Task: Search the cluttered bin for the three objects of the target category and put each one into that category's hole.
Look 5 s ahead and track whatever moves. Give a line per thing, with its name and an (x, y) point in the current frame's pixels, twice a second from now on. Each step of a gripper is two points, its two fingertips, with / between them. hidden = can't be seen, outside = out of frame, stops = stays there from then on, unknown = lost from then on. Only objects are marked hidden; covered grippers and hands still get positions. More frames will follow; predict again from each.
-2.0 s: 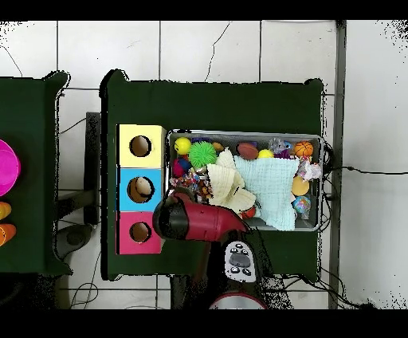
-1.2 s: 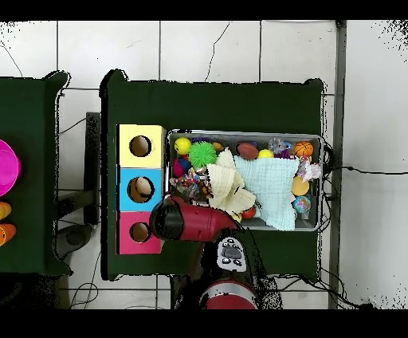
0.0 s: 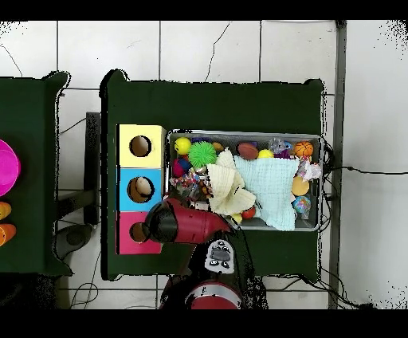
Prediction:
gripper: (180, 194)/(191, 197) (182, 195)/(194, 197) (185, 195)/(197, 197) (186, 189)/(198, 191) (190, 180)/(197, 181) (196, 180)/(196, 180) (198, 179)/(198, 179) (198, 178)/(210, 182) (192, 183)/(203, 187) (187, 185)/(198, 189) (186, 185)/(197, 189)

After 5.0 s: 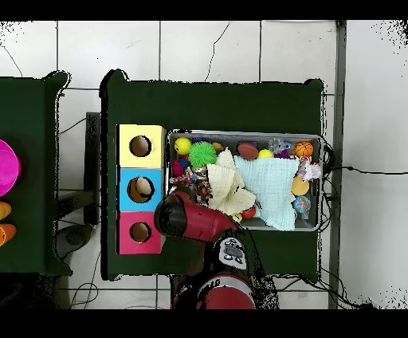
gripper: (186, 185)/(197, 189) (190, 185)/(190, 185) (190, 185)/(190, 185) (182, 182)/(193, 186) (180, 189)/(191, 193) (180, 197)/(191, 201) (181, 196)/(192, 199) (184, 191)/(194, 194) (184, 191)/(195, 194) stops

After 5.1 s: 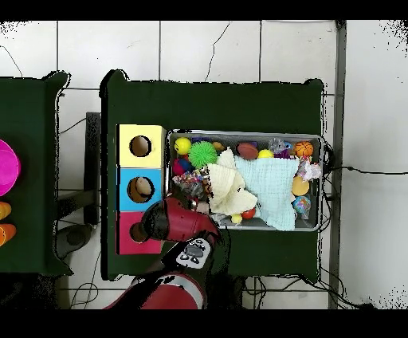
crushed clear plastic bottle: (191, 190) (192, 189) (192, 188) (191, 189) (187, 191) (184, 195) (179, 198) (173, 207) (165, 210) (159, 211) (155, 211)
gripper: (187, 192)/(198, 194) (188, 190)/(194, 192) (188, 190)/(194, 191) (188, 191)/(194, 193) (184, 198)/(184, 198) (180, 196)/(180, 196) (175, 201)/(175, 201) (167, 209)/(167, 209) (159, 211)/(159, 211) (155, 211)/(155, 211) (147, 208)/(147, 208)

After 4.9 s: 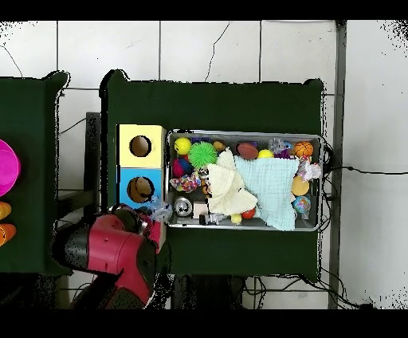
crushed clear plastic bottle: (157, 211) (148, 211) (146, 210) (147, 210) stops
gripper: (151, 209)/(151, 209) (142, 206)/(142, 206) (134, 197)/(134, 197) (132, 188)/(132, 188) (128, 186)/(128, 186) (131, 188)/(131, 188) (144, 195)/(144, 195) (146, 213)/(146, 213) (147, 227)/(147, 227) (150, 229)/(150, 229) (155, 226)/(155, 226)

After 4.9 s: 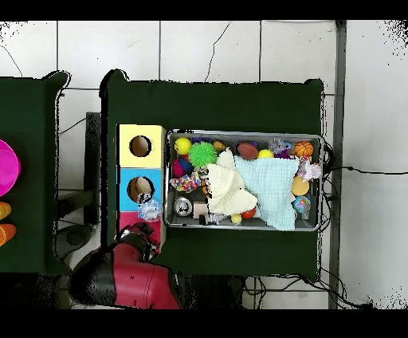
gripper: (154, 227)/(154, 227) (157, 227)/(157, 227) (156, 229)/(156, 229) (155, 229)/(155, 229) (155, 229)/(155, 229) (155, 229)/(155, 229) (155, 229)/(155, 229) (155, 228)/(155, 228) (154, 224)/(154, 224) (150, 219)/(150, 219) (150, 217)/(150, 217)

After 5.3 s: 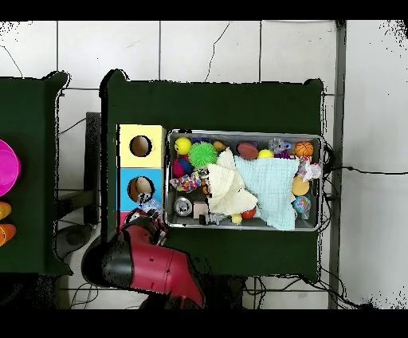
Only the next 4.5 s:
crushed clear plastic bottle: (149, 207) (149, 207) (148, 207) (142, 204) (140, 196) (142, 188) stops
gripper: (159, 213)/(159, 213) (180, 209)/(180, 209) (177, 212)/(177, 212) (163, 216)/(163, 216) (156, 212)/(156, 212) (156, 217)/(156, 217) (156, 234)/(156, 234) (182, 209)/(182, 209) (200, 194)/(200, 194) (206, 202)/(206, 202)

